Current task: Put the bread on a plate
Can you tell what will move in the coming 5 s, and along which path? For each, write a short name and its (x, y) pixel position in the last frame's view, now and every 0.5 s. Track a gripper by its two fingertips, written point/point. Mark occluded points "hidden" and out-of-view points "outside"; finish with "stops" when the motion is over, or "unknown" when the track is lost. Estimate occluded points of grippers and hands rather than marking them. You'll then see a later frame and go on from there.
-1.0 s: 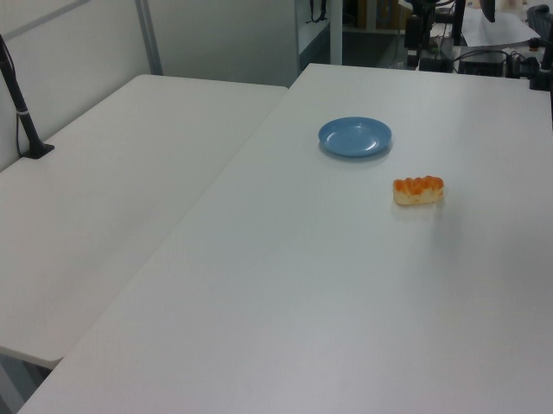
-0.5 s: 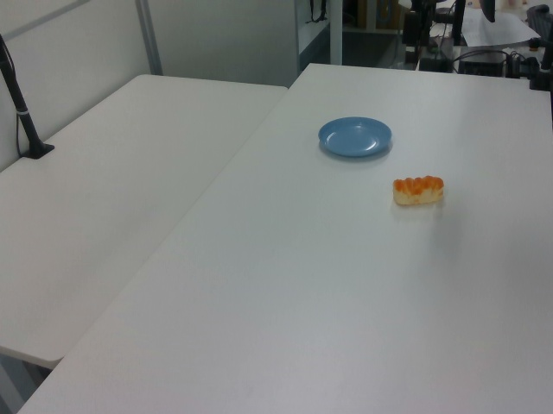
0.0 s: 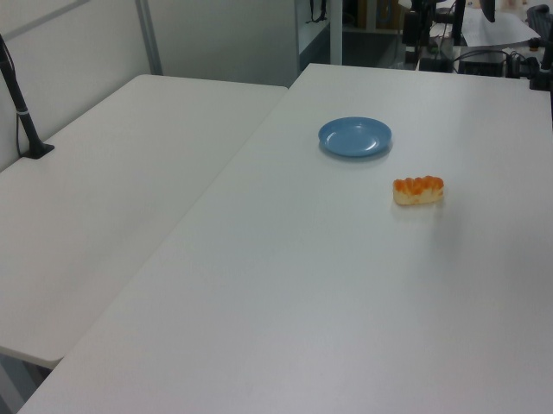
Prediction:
bread roll with orange top: (418, 191) (418, 191) (418, 191) (418, 191) (418, 191) (418, 191) (418, 191) (418, 190) (416, 171) (414, 118) (401, 77)
gripper: (423, 45)/(411, 62) (423, 45)/(411, 61) (424, 41)/(412, 58) (428, 47)/(417, 63) (436, 89)/(434, 107) (437, 141)/(442, 165) (419, 168)/(424, 192) (416, 179)/(421, 201) (417, 187)/(417, 192) (412, 127)/(412, 130) (400, 77)/(399, 79)

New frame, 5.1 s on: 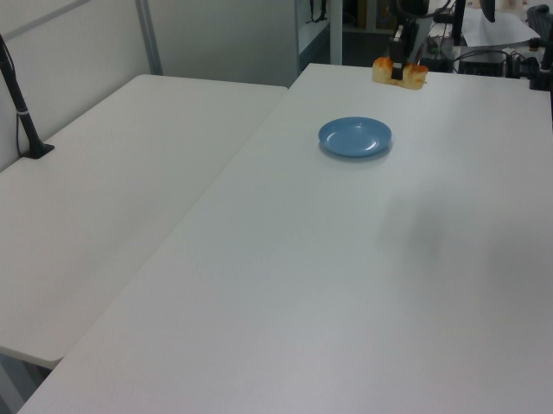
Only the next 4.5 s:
bread roll with orange top: (399, 73) (363, 92) (359, 110) (354, 123) (348, 132) (344, 135) stops
gripper: (398, 76)/(396, 78) (364, 93)/(361, 95) (359, 115)/(356, 117) (359, 122)/(353, 125) (367, 114)/(347, 125) (381, 63)/(359, 74) (414, 22)/(394, 35) (433, 25)/(420, 40) (425, 30)/(411, 44) (422, 38)/(408, 53)

